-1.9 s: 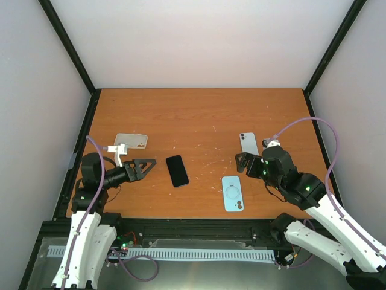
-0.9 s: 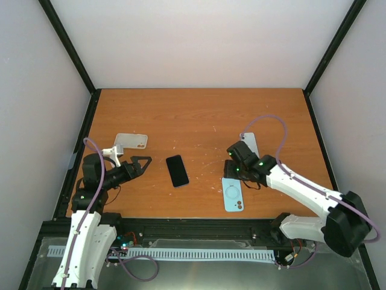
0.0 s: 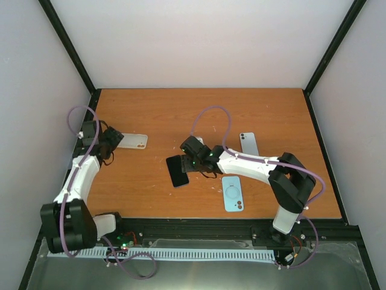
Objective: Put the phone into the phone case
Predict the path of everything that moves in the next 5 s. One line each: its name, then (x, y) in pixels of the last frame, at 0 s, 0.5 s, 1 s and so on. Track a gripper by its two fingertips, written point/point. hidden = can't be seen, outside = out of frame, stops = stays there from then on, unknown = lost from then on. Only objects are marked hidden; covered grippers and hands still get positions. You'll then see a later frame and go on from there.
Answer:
black phone: (177, 171) (177, 171) (177, 171) (185, 172) (203, 173) (206, 173) (205, 172) (207, 167) (211, 166) (215, 166) (215, 167)
white translucent phone case: (131, 141) (131, 141) (131, 141) (131, 141) (138, 143) (139, 143) (139, 143) (141, 144) (151, 147) (164, 150) (177, 159)
robot's left gripper: (110, 146)/(119, 133) (98, 133)/(109, 120) (97, 128)/(108, 116) (107, 137)/(116, 126) (126, 155)/(134, 143) (130, 138)/(140, 128) (119, 124)/(130, 115) (127, 138)/(137, 131) (150, 151)/(159, 147) (157, 153)/(161, 152) (168, 162)/(168, 162)
robot's right gripper: (183, 164)/(197, 162) (170, 169)/(188, 166) (168, 173)/(186, 168) (172, 174)/(187, 169) (194, 175)/(210, 171) (198, 175)/(213, 172) (197, 173)/(212, 170) (197, 167)/(213, 164) (205, 166)/(221, 164) (209, 167)/(226, 165) (208, 166)/(224, 166)

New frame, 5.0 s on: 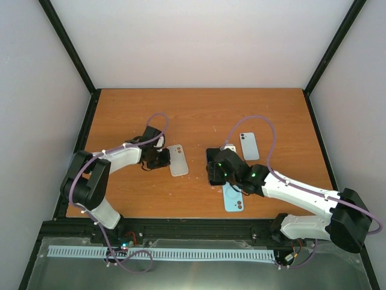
black phone: (215, 167) (200, 170) (176, 161) stops
robot's left gripper: (169, 163)/(169, 163) (167, 170)/(176, 166) (148, 159)/(159, 149) (149, 160)/(159, 151) (154, 163)/(161, 156) (159, 166)/(164, 162) (165, 162)/(168, 159) (168, 162)/(169, 161) (165, 160)/(171, 156) (166, 155)/(169, 153) (170, 155)/(172, 154)
robot's right gripper: (208, 167)/(224, 166) (192, 170)/(206, 170) (168, 162)/(182, 161) (168, 161)/(182, 160) (166, 161)/(184, 159) (182, 156)/(192, 157) (180, 165)/(188, 166) (177, 172)/(184, 172) (183, 165)/(190, 167) (182, 158)/(188, 159) (181, 158)/(186, 159)

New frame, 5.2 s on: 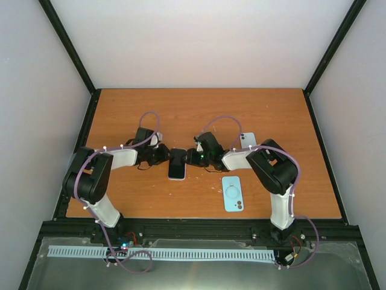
black phone: (177, 164) (177, 164) (177, 164) (174, 163) (175, 163) (176, 163) (177, 162) (179, 154) (180, 145) stops
white translucent phone case: (178, 164) (178, 164) (177, 164) (175, 164) (176, 164) (177, 163) (179, 162) (180, 154) (181, 145) stops
robot's left gripper: (169, 157)/(173, 155) (167, 163)/(170, 162) (169, 165)/(171, 164) (168, 167)/(171, 165) (168, 167)/(171, 165) (168, 170)/(172, 167) (164, 164)/(173, 158) (170, 159)/(172, 157) (171, 159)/(171, 159) stops
robot's right gripper: (181, 158)/(187, 160) (182, 163)/(189, 165) (178, 162)/(185, 165) (176, 158)/(182, 162) (176, 160)/(181, 164) (176, 167)/(179, 170) (180, 164)/(181, 165) (183, 150)/(183, 151) stops

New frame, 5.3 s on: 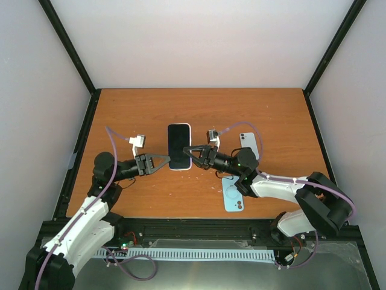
black phone: (179, 146) (179, 146) (180, 146) (182, 144) (181, 151) (180, 161) (180, 168) (179, 173) (179, 172) (179, 170) (180, 168)
white translucent phone case: (180, 147) (180, 146) (181, 146) (182, 144) (182, 151) (181, 161) (180, 168) (179, 173) (179, 172) (180, 170) (180, 169)
robot's right gripper: (183, 150)/(183, 151) (183, 150)/(182, 151) (184, 149)/(183, 150) (185, 147)/(184, 149) (183, 153)/(183, 154) (183, 168)/(183, 168) (184, 172)/(184, 171) (184, 178)/(183, 177) (183, 175)/(183, 174) (183, 168)/(182, 168) (184, 168)/(183, 168)

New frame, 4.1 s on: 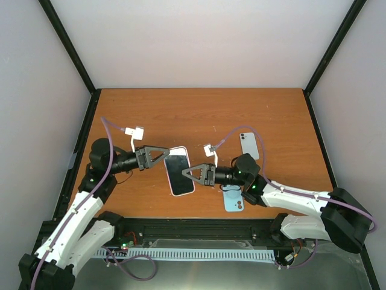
black phone: (179, 171) (179, 169) (180, 168) (181, 167) (182, 163) (183, 162) (184, 161) (190, 162) (185, 166) (182, 167) (181, 164)
white translucent phone case: (179, 171) (180, 170) (180, 168) (181, 168) (182, 163) (183, 162) (184, 161) (190, 162) (186, 166) (183, 167) (181, 164)
robot's right gripper: (182, 172)/(182, 171) (184, 169)/(183, 168) (183, 168)/(183, 167) (184, 166)/(184, 166) (186, 161)/(186, 161) (186, 161)/(186, 161) (187, 162)/(186, 162) (195, 162)/(194, 162) (189, 166)/(189, 165) (185, 167)/(185, 166) (183, 165)/(183, 165)

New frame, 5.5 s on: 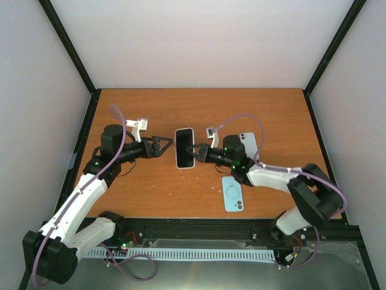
black phone: (185, 148) (189, 140) (191, 143) stops
white translucent phone case: (185, 148) (189, 140) (191, 143) stops
light blue phone case: (232, 193) (232, 193) (232, 193) (232, 193) (232, 193) (232, 193) (232, 193) (229, 192) (202, 177) (192, 172) (189, 172)
robot's left gripper: (159, 141)/(172, 141) (149, 145)/(165, 147) (145, 145)/(162, 147) (144, 146)/(162, 147) (144, 146)/(162, 147) (144, 146)/(161, 147) (143, 147)/(161, 147) (155, 157)/(167, 155) (171, 165)/(175, 164) (178, 172)/(180, 171) (181, 171)/(182, 170)
robot's right gripper: (186, 148)/(187, 149) (188, 140)/(190, 141) (192, 139)/(203, 144) (223, 136)/(244, 137) (237, 150)/(255, 151) (224, 177)/(245, 176) (222, 184)/(242, 182) (220, 181)/(236, 181) (197, 160)/(209, 165) (190, 154)/(197, 161) (186, 154)/(193, 161)

